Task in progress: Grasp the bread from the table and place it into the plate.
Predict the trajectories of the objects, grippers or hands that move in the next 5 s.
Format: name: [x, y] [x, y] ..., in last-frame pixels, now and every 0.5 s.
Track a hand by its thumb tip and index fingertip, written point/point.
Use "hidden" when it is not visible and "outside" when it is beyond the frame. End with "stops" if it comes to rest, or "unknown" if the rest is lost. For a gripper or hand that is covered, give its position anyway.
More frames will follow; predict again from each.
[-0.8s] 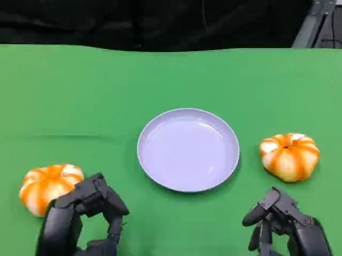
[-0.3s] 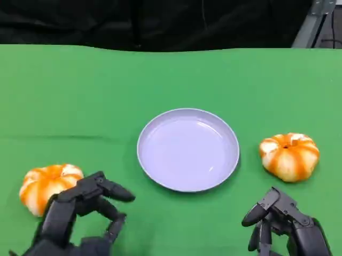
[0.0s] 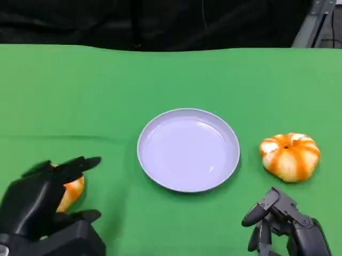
orange striped bread roll: [52, 190] [52, 190] [52, 190] [68, 166] [110, 146] [163, 133] [174, 143] [181, 149] stops
left robot hand: [99, 214]/[99, 159] [62, 207]/[76, 159] [60, 204]/[74, 171] [81, 180]/[93, 155] [123, 160]/[137, 139] [174, 147]/[192, 127] [180, 158]/[208, 122] [182, 163]/[211, 115] [187, 166]/[204, 112] [174, 174]/[183, 128] [107, 192]/[126, 197]
right robot hand: [266, 218]/[244, 223] [264, 219]/[242, 225] [262, 219]/[240, 225] [261, 219]/[239, 225] [260, 219]/[237, 225] [258, 219]/[235, 226] [258, 220]/[235, 226] [257, 220]/[234, 226] [257, 220]/[234, 226] [258, 220]/[234, 226] [261, 220]/[238, 226]

